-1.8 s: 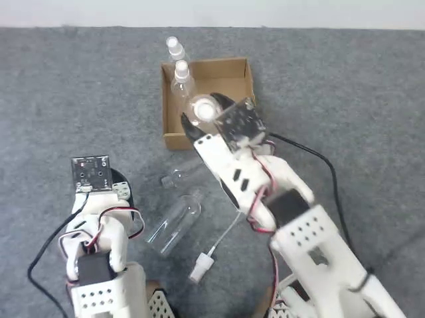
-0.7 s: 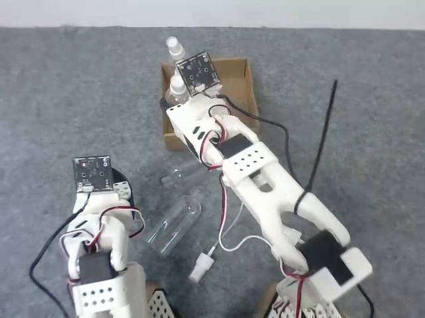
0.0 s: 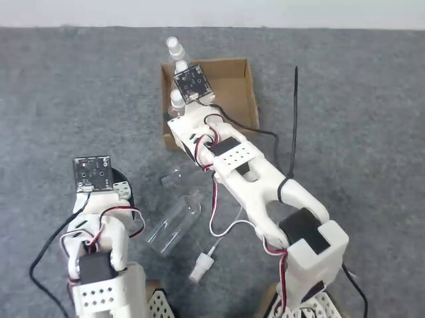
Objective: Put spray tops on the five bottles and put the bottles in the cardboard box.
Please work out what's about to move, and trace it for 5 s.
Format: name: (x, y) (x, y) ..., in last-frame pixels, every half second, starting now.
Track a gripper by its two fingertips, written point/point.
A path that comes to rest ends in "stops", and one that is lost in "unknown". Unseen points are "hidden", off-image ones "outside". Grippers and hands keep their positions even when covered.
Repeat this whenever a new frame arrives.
left gripper: (101, 170)/(110, 168) (101, 170)/(110, 168) (101, 170)/(110, 168) (101, 170)/(110, 168) (101, 170)/(110, 168) (101, 170)/(110, 168) (100, 171)/(109, 169) (96, 172)/(105, 170) (92, 173)/(101, 171) stops
right gripper: (165, 114)/(191, 101) (164, 114)/(191, 101) (165, 118)/(189, 104) (165, 119)/(196, 103) (168, 124)/(200, 107) (171, 130)/(204, 112) (182, 146)/(215, 128) (184, 173)/(219, 158) (167, 197)/(207, 192) (161, 208)/(201, 210) (163, 211)/(199, 216)

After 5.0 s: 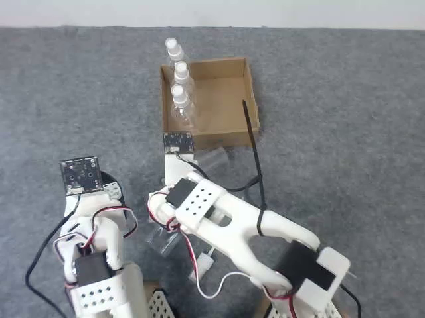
clear open bottle: (175, 223) (178, 220) (197, 211) hidden (251, 211) (248, 209) (245, 209) (247, 209) (252, 206) (256, 196) hidden
right gripper: (163, 211)/(199, 216) (171, 205)/(194, 212) (187, 196)/(212, 198) (216, 197)/(242, 187) (232, 205)/(256, 193) (234, 207)/(257, 195) (228, 204)/(256, 195) (229, 205)/(260, 196) (233, 206)/(260, 196) (240, 193)/(265, 185) (256, 179)/(284, 174)

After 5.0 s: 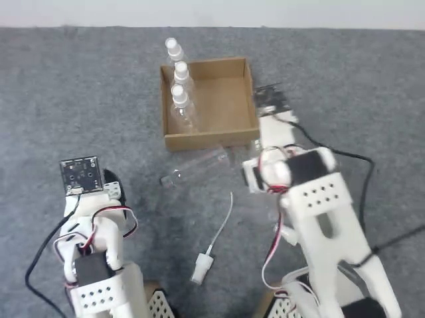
white spray top with tube: (211, 247) (211, 247) (211, 247) (211, 247) (211, 247) (211, 247) (211, 247) (211, 242) (214, 228) (208, 198) (165, 158)
left gripper: (88, 173)/(105, 169) (110, 172)/(152, 174) (147, 179)/(190, 193) (173, 188)/(209, 209) (183, 203)/(214, 225) (186, 223)/(211, 244) (190, 249)/(213, 267) (198, 260)/(210, 268) (197, 250)/(209, 258) (194, 227)/(208, 233) (170, 186)/(184, 191)
right gripper: (256, 179)/(284, 174) (283, 156)/(316, 156) (295, 148)/(328, 150) stops

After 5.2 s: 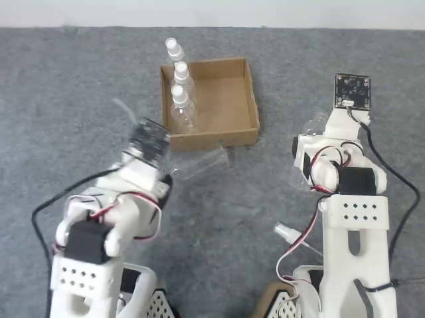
white spray top with tube: (143, 144) (81, 146) (60, 155) (83, 163) (101, 161) (115, 156) (129, 152) (129, 152) (129, 152) (129, 152) (123, 153)
left gripper: (156, 172)/(170, 177) (109, 160)/(122, 157) (89, 161)/(101, 155) (79, 164)/(105, 149) (77, 161)/(107, 147) (76, 156)/(108, 146) (74, 151)/(110, 144) (92, 136)/(120, 132) (100, 130)/(124, 127) (104, 131)/(128, 128) (94, 136)/(116, 131)

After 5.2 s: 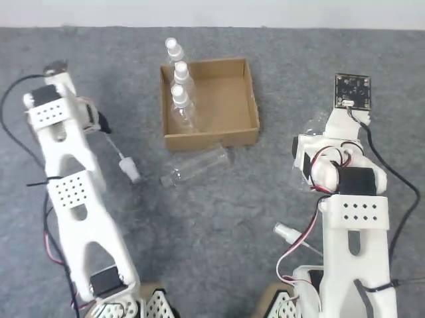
white spray top with tube: (120, 154) (112, 163) (109, 168) (107, 172) (106, 174) (106, 174) (106, 174) (106, 174) (106, 174) (109, 175) (113, 174)
left gripper: (88, 138)/(110, 133) (64, 156)/(83, 146) (59, 173)/(79, 163) (55, 190)/(74, 179) (66, 188)/(88, 181) (85, 173)/(111, 175) (99, 165)/(123, 174) (108, 161)/(129, 175) (118, 156)/(134, 176) (125, 157)/(139, 172) (132, 157)/(143, 168)

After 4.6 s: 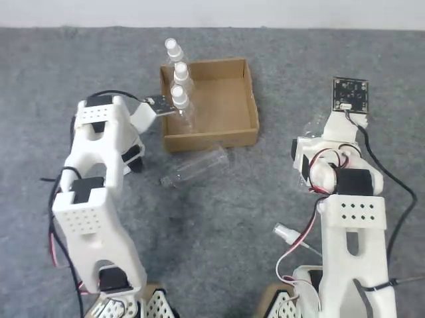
clear open bottle: (310, 154) (310, 154) (310, 154) (310, 154) (310, 154) (307, 154) (301, 154) (278, 160) (248, 167) (233, 176) (218, 186)
white spray top with tube: (110, 175) (113, 174) (112, 177) (109, 181) hidden hidden hidden (125, 178) (130, 162) (127, 156) (123, 150)
left gripper: (127, 157)/(139, 171) (133, 158)/(143, 168) (132, 156)/(142, 165) (129, 154)/(140, 161) (125, 151)/(138, 156) (127, 148)/(142, 152) (133, 144)/(149, 147) (127, 136)/(143, 137) (115, 128)/(134, 125) (104, 126)/(125, 123) (92, 125)/(116, 121)
right gripper: (293, 147)/(326, 149) (293, 147)/(326, 149) (293, 147)/(326, 149) (293, 147)/(326, 149) (293, 147)/(326, 149) (288, 147)/(322, 148) (281, 146)/(316, 145) (256, 158)/(291, 152) (230, 174)/(264, 160) (214, 183)/(245, 165) (199, 193)/(226, 169)

